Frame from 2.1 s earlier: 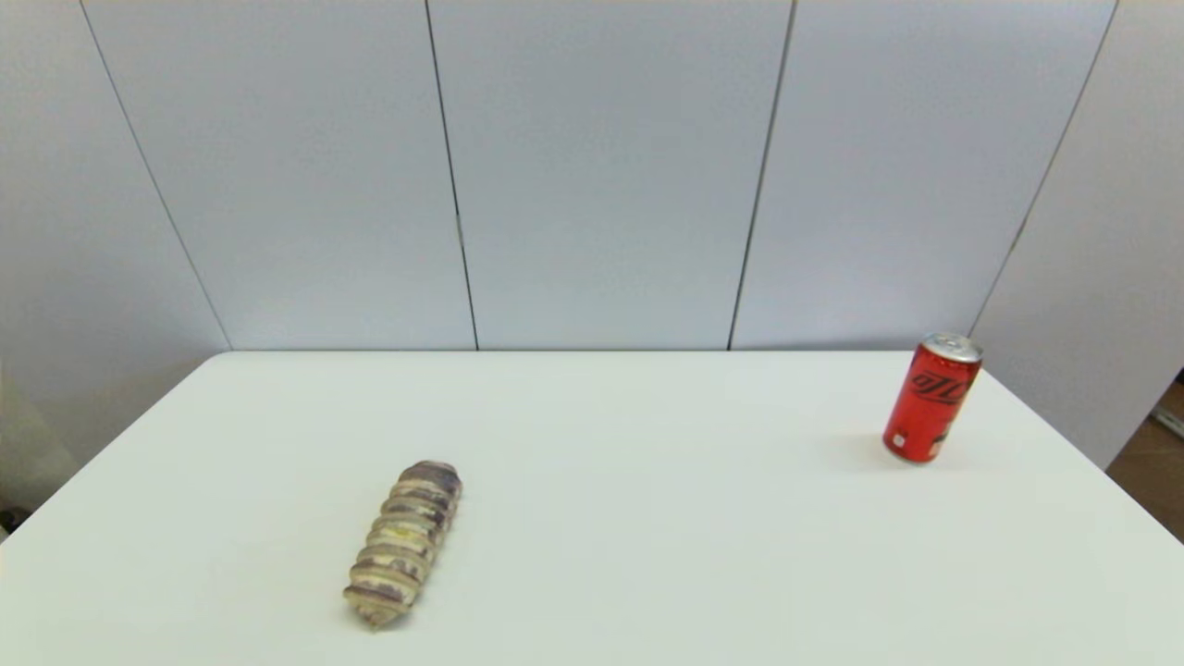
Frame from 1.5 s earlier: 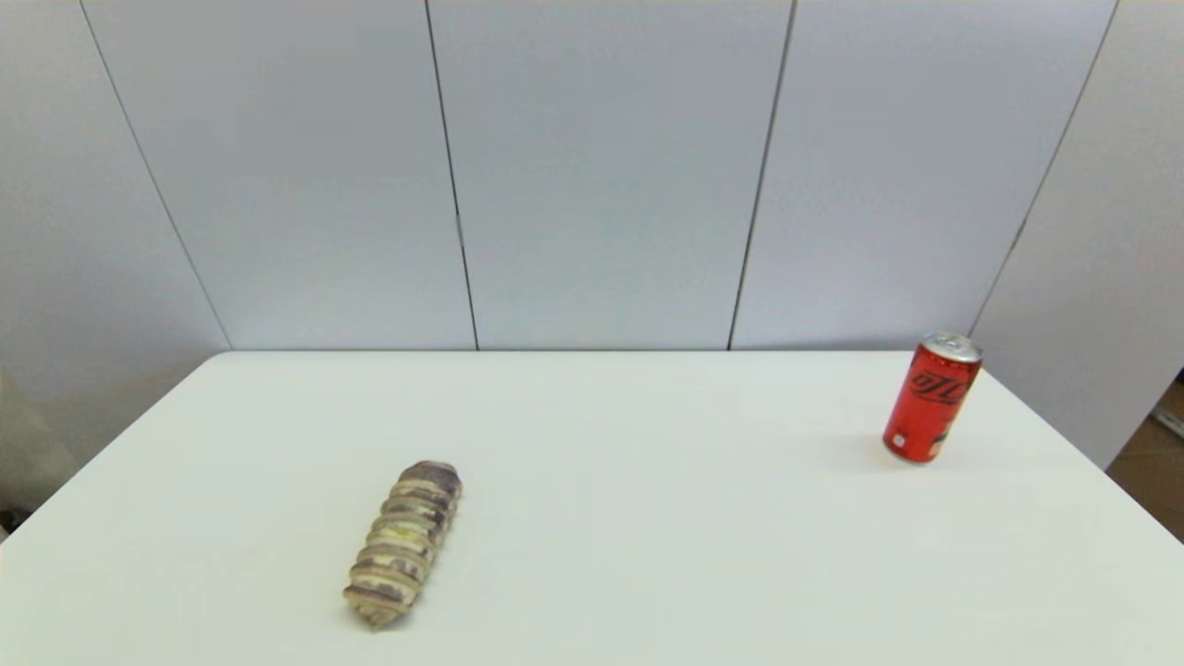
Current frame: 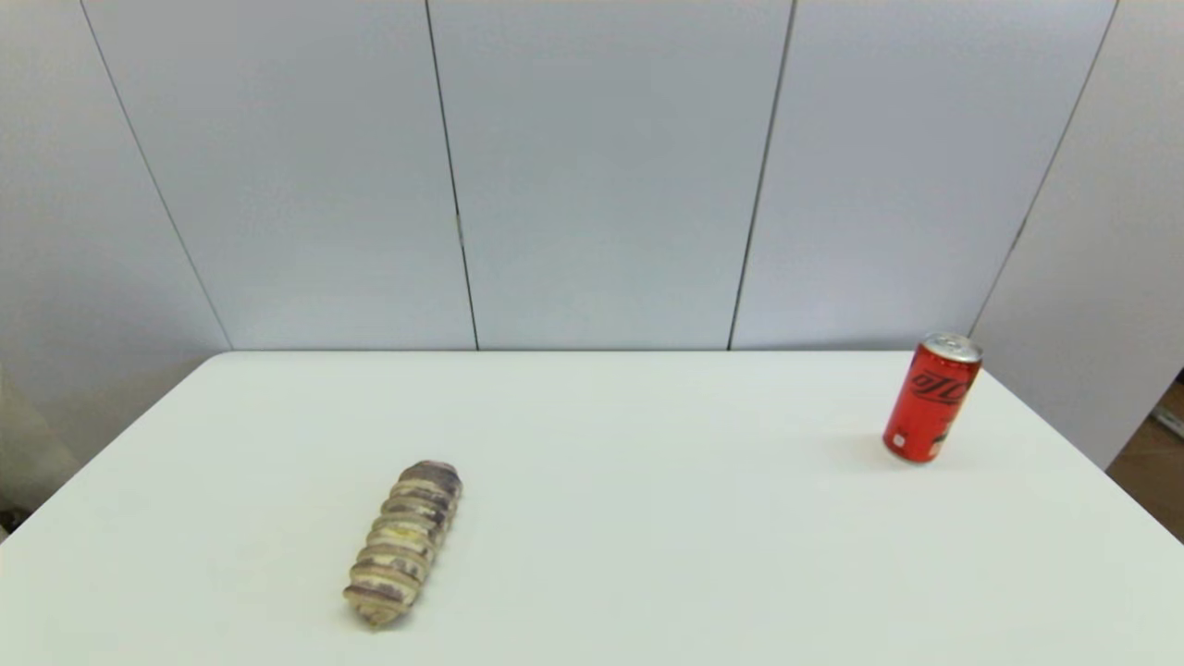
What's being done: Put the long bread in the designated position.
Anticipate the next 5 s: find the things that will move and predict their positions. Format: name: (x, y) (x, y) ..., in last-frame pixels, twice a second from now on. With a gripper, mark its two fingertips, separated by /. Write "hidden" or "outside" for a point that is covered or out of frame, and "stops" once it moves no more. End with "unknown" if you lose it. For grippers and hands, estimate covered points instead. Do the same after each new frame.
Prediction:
long ridged bread: (403, 542) (403, 542) (403, 542) (403, 542) (403, 542) (403, 542) (419, 534) (569, 448) (779, 352) (922, 379) (972, 471)
robot's left gripper: outside (186, 214)/(300, 222) (300, 363)/(395, 391) (337, 444)/(432, 466) (372, 479)/(458, 506) (394, 488)/(458, 505) (427, 497)/(435, 500) (579, 393)/(586, 395) (774, 301)/(784, 303) (905, 331)/(917, 333) (942, 426)/(954, 431)

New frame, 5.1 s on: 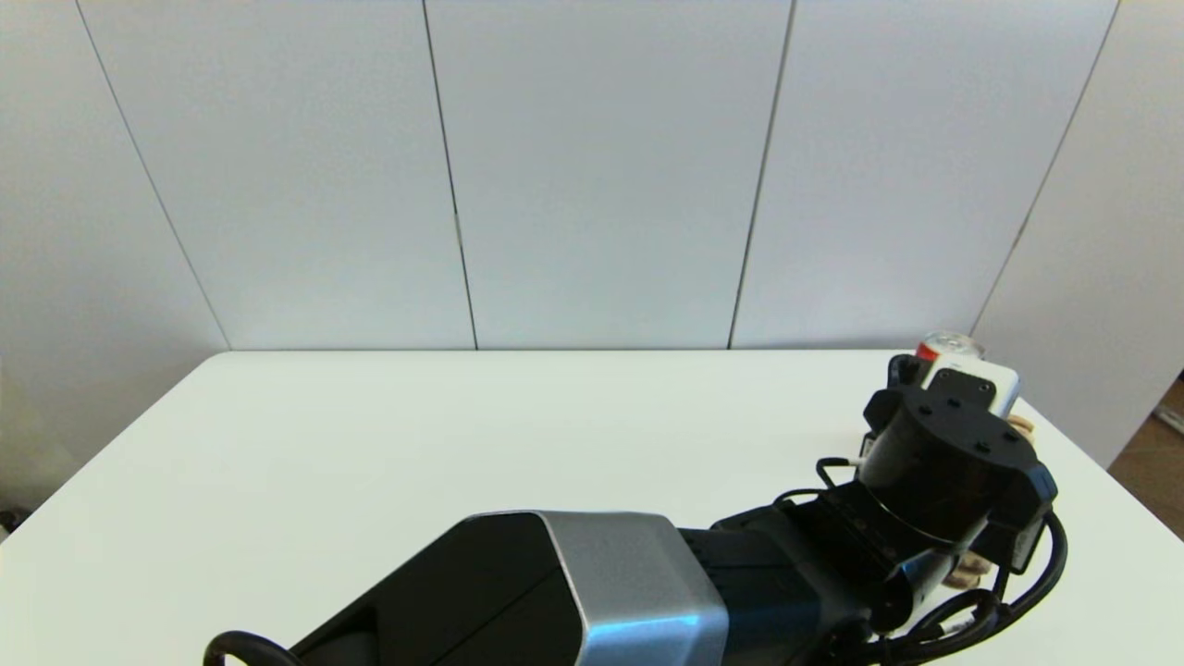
long ridged bread: (979, 499) (967, 518) (956, 535) stops
robot's left gripper: (940, 442)/(951, 447) (906, 457)/(946, 475) (884, 453)/(970, 493) (853, 466)/(953, 520) (619, 480)/(697, 545) (374, 413)/(461, 457) (207, 350)/(318, 363) (190, 234)/(304, 231) (126, 195)/(254, 185) outside/(128, 311) outside

